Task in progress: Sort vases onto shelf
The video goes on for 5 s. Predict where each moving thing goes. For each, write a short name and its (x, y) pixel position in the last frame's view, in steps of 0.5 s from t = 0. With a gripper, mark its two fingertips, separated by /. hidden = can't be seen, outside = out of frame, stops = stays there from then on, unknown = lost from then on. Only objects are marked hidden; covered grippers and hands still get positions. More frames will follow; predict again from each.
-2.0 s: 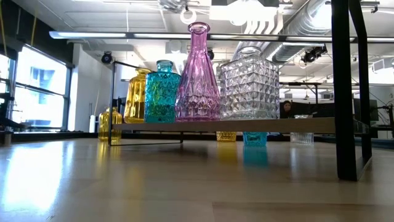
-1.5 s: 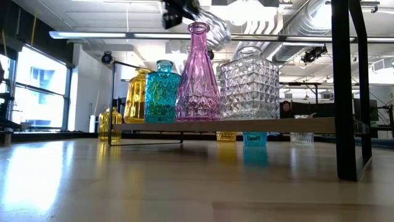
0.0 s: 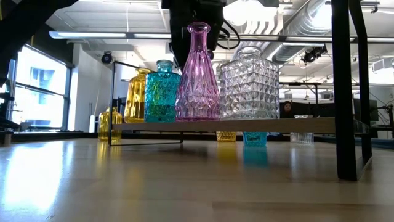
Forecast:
robot's left gripper: (186, 81)/(186, 80) (188, 87)/(188, 86) (195, 88)/(195, 85) (200, 78)/(200, 73) (200, 69)/(200, 64) (193, 63)/(192, 62) (192, 72)/(192, 72) (192, 82)/(192, 82) (196, 79)/(196, 79) (197, 77)/(197, 77) (201, 78)/(201, 78)

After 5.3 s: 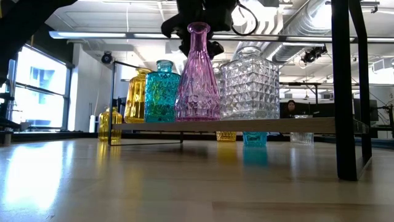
clear glass vase with handle: (208, 88) (209, 98) (210, 109) (211, 110) (217, 117) (229, 128) (233, 131) stops
robot's left gripper: (203, 76)/(203, 76) (205, 71)/(205, 71) (199, 75)/(199, 75) (204, 75)/(204, 75) (193, 55)/(193, 55) outside outside (140, 4)/(140, 4) outside outside outside
robot's right gripper: outside outside outside outside (250, 34)/(250, 34) (235, 37)/(236, 43) (228, 47)/(229, 52) (215, 54)/(219, 59) (219, 78)/(224, 83) (220, 93)/(226, 97) (224, 99)/(228, 102)

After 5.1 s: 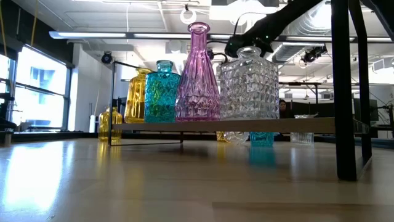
small yellow glass vase: (226, 124) (223, 124) (224, 124) (224, 124) (224, 122) (223, 112) (220, 97) (211, 85) (202, 91) (192, 97) (186, 100)
robot's right gripper: (224, 101)/(228, 104) (221, 109)/(225, 111) (222, 111)/(225, 114) (223, 117)/(226, 119) (224, 118)/(224, 119) (220, 103)/(220, 103) (220, 77)/(220, 78) (200, 63)/(201, 63) (184, 68)/(184, 69) (180, 75)/(180, 75) (180, 77)/(180, 78)

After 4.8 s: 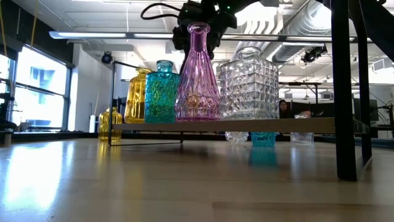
small yellow glass vase: (187, 100) (184, 101) (182, 102) (179, 102) (178, 102) (177, 102) (177, 102) (176, 102) stops
robot's right gripper: (180, 77)/(181, 78) (179, 76)/(180, 79) (179, 76)/(181, 79) (194, 87)/(194, 87) (186, 83)/(186, 83) (183, 93)/(183, 93) (180, 92)/(180, 92) (202, 95)/(202, 95) (197, 89)/(197, 89) (190, 84)/(190, 84) (184, 82)/(184, 82)

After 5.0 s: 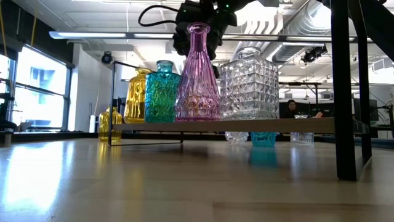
robot's right gripper: (184, 82)/(184, 82) (182, 80)/(182, 80) (181, 82)/(181, 82) (191, 88)/(194, 90) (219, 103)/(227, 107) (223, 121)/(232, 124) (217, 120)/(228, 123) (215, 120)/(226, 123) (221, 122)/(237, 124) (221, 124)/(238, 125) (221, 136)/(239, 136)

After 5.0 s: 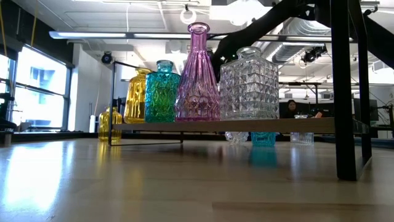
clear glass vase with handle: (236, 132) (240, 132) (238, 129) (230, 116) (230, 92) (241, 73) (254, 62) (251, 78) (240, 83) (231, 85) (221, 92)
small teal glass vase: (263, 126) (270, 127) (274, 127) stops
robot's right gripper: (221, 136)/(239, 136) (228, 140)/(237, 140) (227, 140)/(232, 140) (213, 121)/(218, 121) (216, 84)/(220, 83) (237, 55)/(242, 55) (243, 54)/(248, 55) (230, 74)/(234, 77) (218, 78)/(222, 81) (215, 78)/(217, 82) (212, 74)/(213, 78)

